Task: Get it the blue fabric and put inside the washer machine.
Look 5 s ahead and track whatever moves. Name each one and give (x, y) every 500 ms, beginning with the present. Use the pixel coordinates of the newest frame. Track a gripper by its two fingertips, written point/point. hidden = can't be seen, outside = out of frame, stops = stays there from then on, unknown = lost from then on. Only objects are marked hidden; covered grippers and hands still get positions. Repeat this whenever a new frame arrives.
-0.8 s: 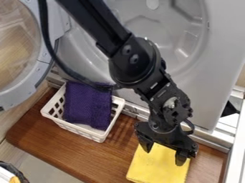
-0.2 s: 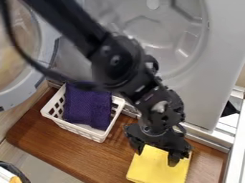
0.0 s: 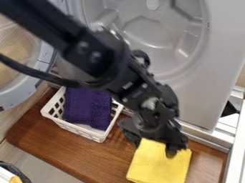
blue-purple cloth: (88, 105) (88, 105) (88, 105) (88, 105) (88, 106) (89, 104) (90, 103) (97, 100) (109, 92) (122, 77) (132, 63)
white plastic basket: (83, 113) (83, 113) (83, 113) (83, 113) (84, 112) (85, 111) (86, 109) (91, 110) (98, 112) stops
black robot gripper: (137, 148)/(170, 157) (112, 115)/(143, 120) (90, 96)/(121, 99) (78, 99)/(108, 102) (84, 102)/(112, 103) (94, 104)/(114, 104) (102, 105)/(113, 106) (110, 103)/(117, 104) (121, 96)/(128, 97) (133, 82)/(139, 83) (143, 62)/(150, 65)

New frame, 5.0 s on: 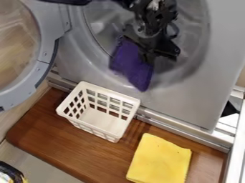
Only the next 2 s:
blue-purple cloth: (132, 63) (134, 58) (136, 57) (138, 60) (138, 60)
black robot gripper: (143, 62)/(150, 65) (145, 57)/(153, 60) (144, 54)/(158, 59) (140, 54)/(165, 65) (136, 61)/(166, 70)

